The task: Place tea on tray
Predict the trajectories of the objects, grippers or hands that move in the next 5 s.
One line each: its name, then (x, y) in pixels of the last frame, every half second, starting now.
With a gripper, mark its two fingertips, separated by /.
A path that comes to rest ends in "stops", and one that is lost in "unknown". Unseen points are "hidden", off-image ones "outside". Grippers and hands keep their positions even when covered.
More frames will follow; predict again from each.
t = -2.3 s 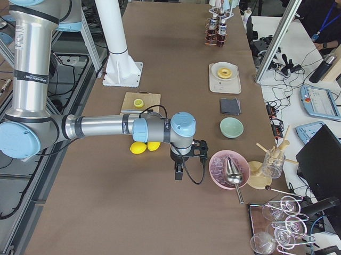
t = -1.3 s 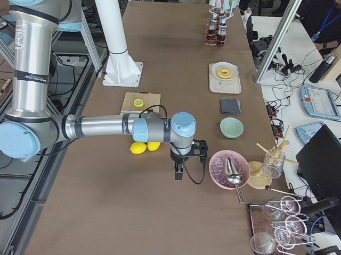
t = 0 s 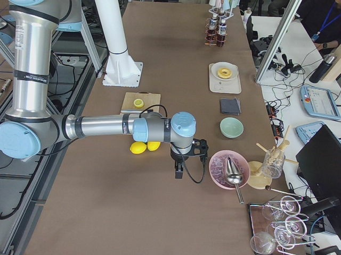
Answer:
robot's left gripper: outside outside outside outside outside/(207, 2) (209, 6)/(208, 10) (208, 14)/(207, 18) (210, 14)/(208, 20) (212, 12)/(210, 17) (214, 12)/(213, 16) (215, 14)/(214, 18)
robot's right gripper: (178, 157)/(178, 176) (179, 158)/(180, 176) (183, 150)/(185, 168) (188, 149)/(191, 167) (188, 151)/(191, 169) (187, 152)/(189, 170) stops

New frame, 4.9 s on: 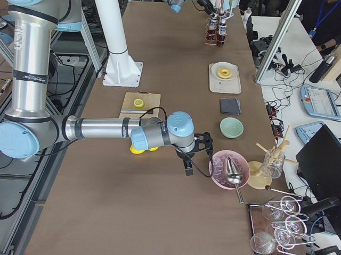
dark tea bottle with white cap: (212, 29) (212, 29) (212, 29) (212, 28) (213, 23) (212, 17) (210, 9) (204, 18) (198, 37) (191, 55) (188, 59)
robot's left gripper: (215, 14)/(214, 17) (216, 14)/(215, 18) (216, 15)/(215, 18) (216, 16)/(216, 18) (218, 12)/(217, 14) (218, 4)/(218, 5) outside outside (209, 21)/(207, 23) (196, 42)/(194, 44) (189, 48)/(186, 51)

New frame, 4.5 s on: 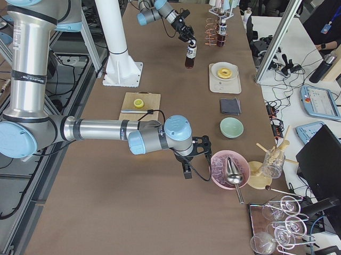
dark tea bottle with white cap: (191, 55) (188, 59) (186, 62) (186, 63) (187, 64) (187, 65) (188, 67) hidden hidden hidden (188, 67)
robot's left gripper: (196, 42)/(194, 44) (189, 48)/(186, 51) (189, 49)/(187, 51) (190, 50)/(188, 52) (191, 51)/(188, 53) (192, 49)/(187, 53) (192, 42)/(186, 47) (200, 31)/(195, 36) (199, 12)/(195, 14) (191, 3)/(189, 6) (188, 0)/(185, 4)
robot's right gripper: (187, 156)/(189, 175) (187, 156)/(190, 175) (188, 157)/(190, 175) (188, 157)/(190, 175) (188, 157)/(190, 175) (188, 157)/(190, 176) (189, 157)/(191, 175) (196, 148)/(198, 166) (201, 117)/(202, 134) (199, 85)/(200, 100) (191, 57)/(193, 69)

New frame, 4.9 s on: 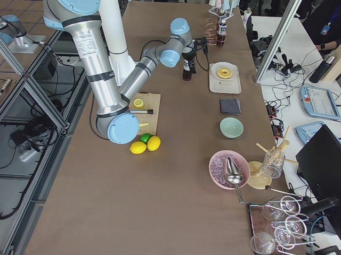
robot's right gripper: (194, 61)/(195, 74) (184, 46)/(185, 56) (186, 46)/(186, 55) (187, 47)/(187, 55) (188, 51)/(188, 57) (188, 51)/(188, 58) (188, 53)/(188, 59) stops

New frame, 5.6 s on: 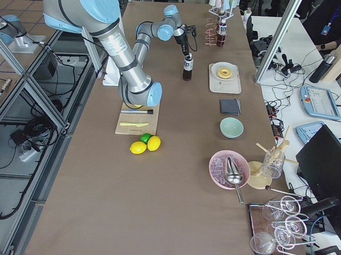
dark tea bottle with white cap: (188, 67) (201, 71) (214, 75) (226, 78) (226, 77) (225, 77) (224, 77) (224, 77) hidden hidden hidden
robot's right gripper: (189, 56)/(189, 59) (193, 52)/(193, 55) (212, 55)/(212, 58) (229, 65)/(230, 67) (230, 64)/(231, 67) (228, 64)/(228, 67) (227, 64)/(228, 68) (229, 61)/(230, 70) (235, 68)/(237, 79) (223, 102)/(226, 114) (194, 155)/(199, 171)

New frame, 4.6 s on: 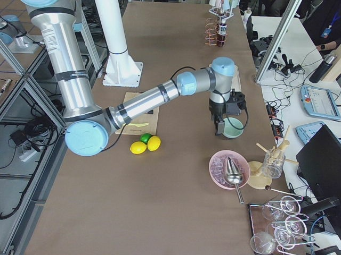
robot's left gripper: outside/(184, 2) (182, 1)/(180, 5) (180, 3)/(178, 6) outside/(180, 2) outside stops
robot's right gripper: (215, 119)/(219, 132) (188, 163)/(191, 180) (179, 171)/(180, 190) (179, 173)/(180, 192) (180, 173)/(181, 192) (180, 172)/(182, 191) (181, 171)/(182, 190) (182, 170)/(183, 189) stops

